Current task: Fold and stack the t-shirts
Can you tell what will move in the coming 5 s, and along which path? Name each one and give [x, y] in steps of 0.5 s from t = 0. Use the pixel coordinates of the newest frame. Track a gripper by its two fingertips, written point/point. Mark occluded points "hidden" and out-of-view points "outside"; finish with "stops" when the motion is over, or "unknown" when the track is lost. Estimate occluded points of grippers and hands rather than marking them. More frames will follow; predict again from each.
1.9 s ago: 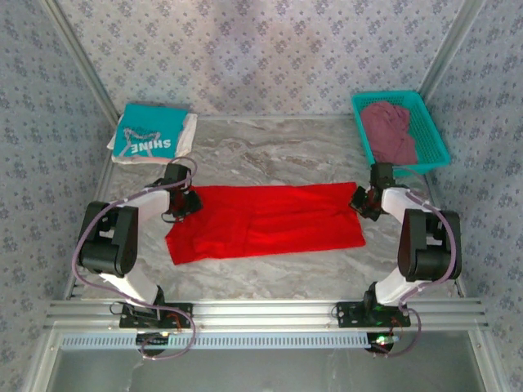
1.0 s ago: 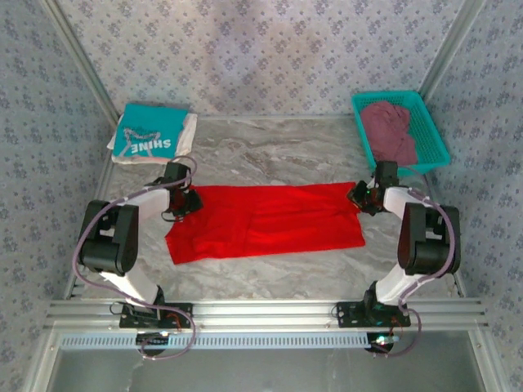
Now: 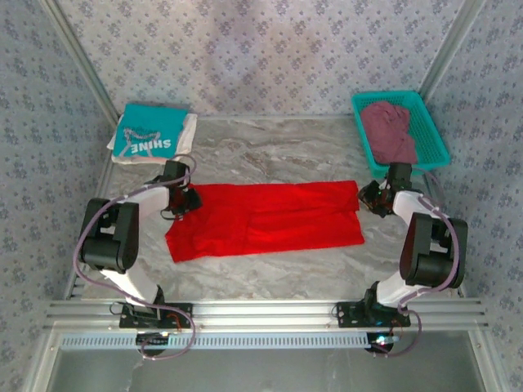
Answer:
red t-shirt: [265, 219] [264, 213] [263, 206] [262, 200] [267, 202] [278, 197] [301, 196] [306, 197] [306, 197] [300, 193] [292, 188]
robot's left gripper: [192, 207]/[198, 204] [192, 206]/[198, 203] [198, 184]/[203, 182] [214, 151]/[220, 149] [200, 179]/[209, 175] [214, 167]/[222, 164] [271, 145]/[281, 144] [249, 141]/[257, 139] [271, 184]/[274, 183] [254, 174]/[257, 172] [243, 172]/[246, 170]
robot's right gripper: [360, 196]/[365, 201] [354, 201]/[358, 205] [333, 196]/[337, 197] [326, 213]/[330, 214] [318, 204]/[326, 207] [325, 186]/[334, 189] [332, 197]/[340, 201] [328, 189]/[329, 189] [322, 194]/[323, 194] [307, 192]/[308, 192] [303, 184]/[303, 184]

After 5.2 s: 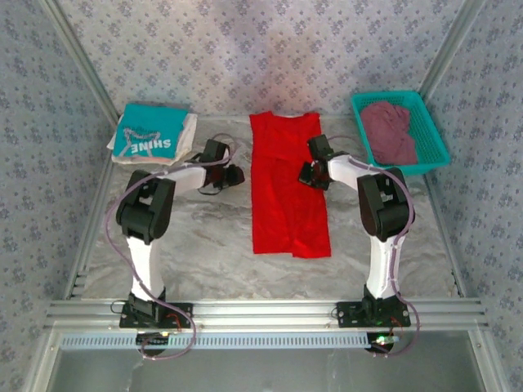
red t-shirt: [288, 186] [289, 186] [289, 186] [289, 186] [289, 186] [288, 186] [286, 186] [284, 187] [282, 182] [281, 175] [281, 170]
robot's left gripper: [235, 181]/[241, 178] [240, 215]/[251, 213] [250, 248]/[260, 247] [252, 250]/[257, 249] [257, 248]/[257, 248] [250, 247]/[250, 247] [247, 247]/[247, 247] [244, 256]/[244, 256] [244, 243]/[244, 243] [243, 191]/[243, 191] [244, 181]/[244, 181]
robot's right gripper: [306, 182]/[307, 183] [309, 191]/[321, 196] [318, 208]/[330, 213] [320, 213]/[332, 217] [325, 238]/[337, 243] [326, 245]/[331, 248] [317, 248]/[324, 252] [317, 253]/[318, 253] [316, 250]/[317, 250] [316, 199]/[317, 199] [318, 188]/[319, 188]

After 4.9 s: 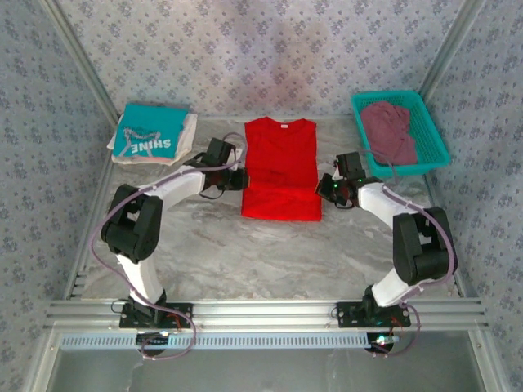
red t-shirt: [281, 171] [281, 167] [281, 167] [281, 167] [278, 170] [270, 176] [270, 176] [269, 177] [267, 179] [267, 190] [267, 196]
robot's left gripper: [246, 183]/[246, 183] [244, 169]/[244, 169] [228, 165]/[238, 164] [247, 198]/[252, 198] [241, 207]/[246, 207] [227, 218]/[238, 216] [232, 222]/[235, 222] [231, 222]/[231, 222] [230, 221]/[230, 221] [226, 224]/[226, 224] [226, 244]/[226, 244]
robot's right gripper: [319, 190]/[319, 191] [316, 179]/[316, 179] [313, 163]/[319, 166] [301, 199]/[302, 200] [299, 208]/[299, 209] [299, 201]/[307, 204] [305, 211]/[315, 215] [306, 215]/[314, 219] [298, 217]/[305, 220] [302, 221]/[302, 221] [305, 240]/[305, 240]

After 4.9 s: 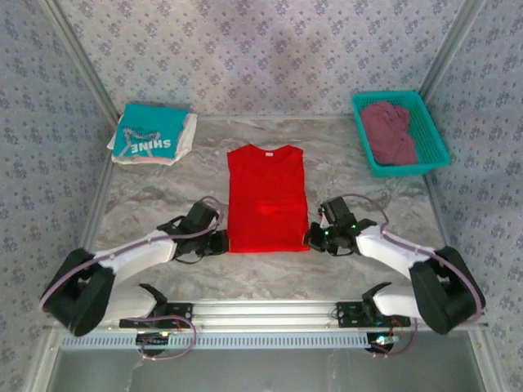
red t-shirt: [267, 199] [266, 181] [266, 176] [266, 172] [266, 166] stops
robot's left gripper: [227, 246]/[227, 246] [227, 203]/[227, 203] [225, 166]/[225, 166] [225, 154]/[225, 154] [223, 145]/[223, 145] [229, 139]/[230, 139] [214, 145]/[224, 142] [227, 165]/[237, 162] [221, 171]/[232, 166] [236, 169]/[247, 164] [226, 171]/[238, 167]
robot's right gripper: [305, 242]/[305, 242] [302, 204]/[303, 204] [306, 173]/[306, 173] [303, 155]/[304, 155] [301, 144]/[302, 144] [299, 139]/[303, 142] [298, 140]/[300, 141] [299, 146]/[299, 147] stops

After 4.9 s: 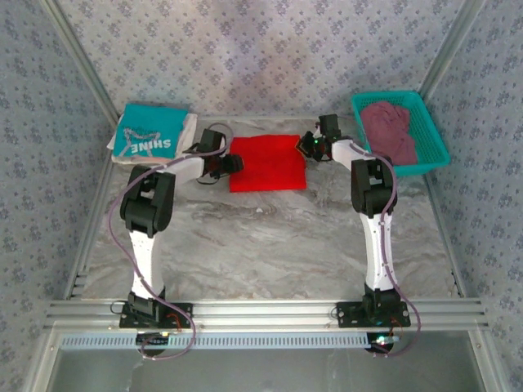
red t-shirt: [267, 163] [266, 163] [266, 165] [267, 165] [266, 165] [257, 163] [224, 142] [195, 124] [171, 118] [155, 119] [150, 127]
robot's left gripper: [228, 171]/[240, 167] [235, 166]/[247, 163] [226, 169]/[240, 166] [230, 165]/[244, 163] [244, 165]/[247, 164] [230, 164]/[230, 163] [211, 119]/[212, 119] [179, 102]/[180, 102] [161, 96]/[162, 96] [123, 96]/[126, 96] [109, 102]/[135, 100]
robot's right gripper: [297, 148]/[298, 148] [298, 149]/[298, 149] [299, 150]/[299, 151] [299, 150]/[299, 151] [299, 151]/[300, 152] [304, 133]/[311, 140] [298, 163]/[309, 171] [297, 173]/[308, 182] [300, 176]/[311, 185] [302, 178]/[313, 187] [304, 175]/[317, 183]

